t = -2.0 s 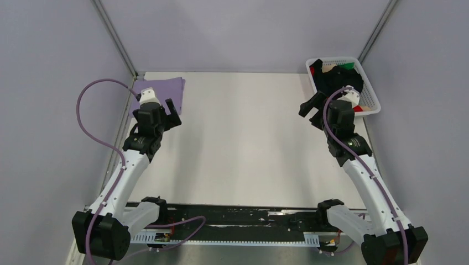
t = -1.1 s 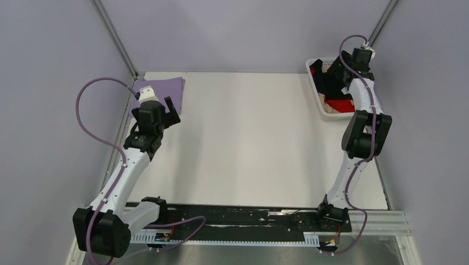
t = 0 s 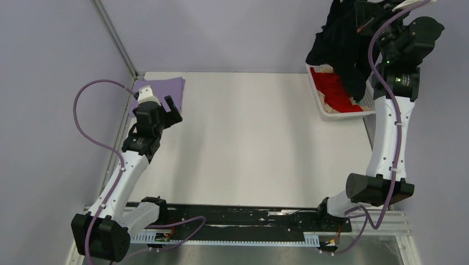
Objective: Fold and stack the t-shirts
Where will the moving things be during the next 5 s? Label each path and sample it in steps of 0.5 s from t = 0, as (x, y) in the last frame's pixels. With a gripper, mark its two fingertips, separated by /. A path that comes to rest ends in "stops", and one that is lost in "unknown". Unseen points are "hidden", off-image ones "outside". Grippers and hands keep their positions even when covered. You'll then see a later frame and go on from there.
black t-shirt: (343, 44) (258, 80) (252, 126) (251, 135) (251, 135) (251, 135) (249, 125) (246, 103) (248, 126) (248, 131) (243, 144)
robot's left gripper: (157, 117)/(177, 109) (157, 118)/(177, 110) (161, 121)/(180, 113) (188, 127)/(205, 121) (202, 123)/(214, 117) (215, 121)/(215, 121) (209, 116)/(209, 116) (161, 81)/(161, 81) (119, 93)/(119, 93) (110, 101)/(110, 101) (169, 101)/(169, 101)
robot's right gripper: (359, 2)/(360, 2) (275, 32)/(275, 32) (290, 92)/(292, 93) (289, 114)/(310, 120) (272, 118)/(290, 123) (273, 117)/(286, 121) (289, 109)/(290, 109) (338, 83)/(339, 83) (372, 93)/(372, 93) (382, 106)/(383, 106) (321, 103)/(322, 103)

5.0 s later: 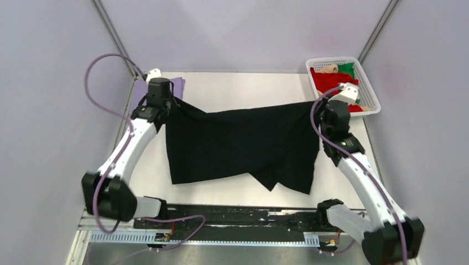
black t-shirt: (243, 144) (245, 132) (245, 128) (244, 128) (244, 128) (244, 128) (244, 128) (243, 130) (243, 130) (249, 124) (255, 116)
robot's left gripper: (169, 102)/(169, 102) (179, 102)/(179, 102) (168, 104)/(186, 96) (163, 135)/(182, 126) (173, 160)/(191, 151) (179, 160)/(196, 152) (190, 157)/(194, 155) (189, 158)/(189, 158) (188, 157)/(188, 157) (189, 152)/(189, 152) (180, 87)/(180, 87)
robot's right gripper: (320, 104)/(321, 104) (311, 98)/(312, 99) (307, 87)/(326, 97) (315, 109)/(333, 121) (311, 119)/(328, 132) (310, 122)/(327, 134) (312, 123)/(329, 137) (305, 144)/(322, 157) (295, 163)/(306, 170) (298, 154)/(299, 154) (337, 83)/(337, 84)

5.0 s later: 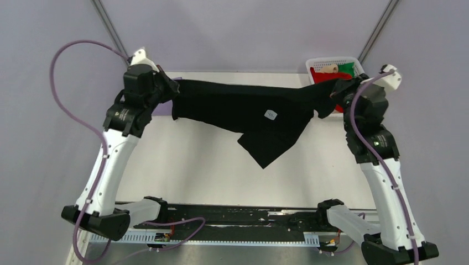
black t-shirt: (255, 114) (250, 133) (245, 151) (242, 166) (245, 163) (245, 163) (245, 163) (245, 163) (246, 162) (249, 141) (250, 132)
robot's left gripper: (178, 84)/(178, 84) (123, 61)/(123, 61) (146, 65)/(146, 65) (182, 114)/(188, 111) (185, 98)/(201, 90) (201, 123)/(217, 117) (199, 128)/(216, 122) (197, 128)/(214, 122) (201, 132)/(218, 127) (200, 116)/(215, 109) (198, 108)/(214, 101)
robot's right gripper: (340, 81)/(340, 82) (424, 55)/(425, 55) (404, 54)/(405, 54) (311, 97)/(313, 98) (291, 95)/(310, 102) (280, 111)/(297, 119) (273, 92)/(287, 101) (278, 99)/(295, 108) (286, 132)/(304, 141) (285, 107)/(303, 114) (285, 95)/(302, 101)

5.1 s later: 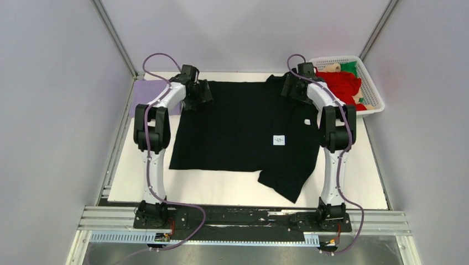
black t-shirt: (251, 131) (251, 131) (251, 131) (251, 131) (251, 131) (251, 131) (250, 128) (249, 118) (249, 114) stops
robot's left gripper: (196, 109)/(212, 102) (171, 136)/(190, 127) (170, 170)/(182, 160) (178, 155)/(178, 155) (177, 159)/(177, 159) (176, 159)/(176, 159) (176, 158)/(176, 158) (179, 134)/(179, 134) (182, 123)/(182, 123) (173, 117)/(187, 104) (185, 129)/(199, 117)
robot's right gripper: (285, 96)/(303, 102) (282, 107)/(302, 112) (287, 120)/(307, 127) (289, 124)/(310, 132) (271, 171)/(288, 172) (278, 191)/(290, 192) (284, 181)/(285, 181) (284, 137)/(285, 137) (288, 118)/(289, 119) (282, 100)/(301, 105) (265, 123)/(284, 127)

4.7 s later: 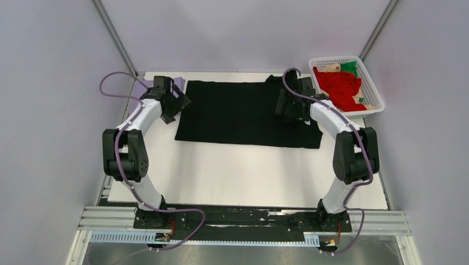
black t-shirt: (249, 113) (249, 113) (249, 113) (249, 113) (251, 135) (252, 149) stops
robot's left gripper: (176, 119)/(190, 106) (187, 131)/(201, 119) (187, 124)/(201, 113) (193, 121)/(206, 111) (190, 144)/(206, 135) (187, 165)/(203, 154) (177, 126)/(193, 116) (180, 118)/(191, 112) (182, 118)/(187, 116) (187, 120)/(187, 120) (189, 115)/(189, 115)
robot's right gripper: (276, 113)/(296, 118) (267, 116)/(285, 120) (278, 100)/(297, 106) (273, 120)/(291, 125) (276, 144)/(295, 151) (281, 159)/(300, 167) (283, 127)/(303, 135) (288, 129)/(308, 137) (288, 131)/(308, 138) (286, 131)/(306, 138) (285, 105)/(300, 112)

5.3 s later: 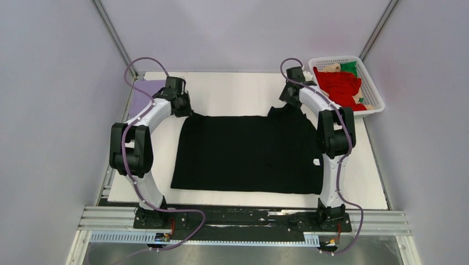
black t-shirt: (252, 152) (252, 152) (252, 154) (252, 158) (252, 161) (252, 164) (252, 166) stops
robot's left gripper: (191, 114)/(191, 114) (191, 114)/(191, 114) (189, 119)/(189, 119) (183, 128)/(183, 128) (178, 151)/(183, 148) (169, 143)/(186, 133) (194, 150)/(209, 142) (183, 149)/(198, 138) (182, 137)/(198, 128) (187, 143)/(203, 135) (185, 142)/(202, 134)
robot's right gripper: (285, 101)/(294, 105) (289, 103)/(290, 104) (298, 113)/(299, 113) (303, 139)/(303, 140) (286, 181)/(303, 186) (286, 150)/(306, 161) (278, 138)/(296, 149) (313, 142)/(327, 159) (274, 142)/(292, 150) (266, 165)/(285, 171) (249, 178)/(268, 176)

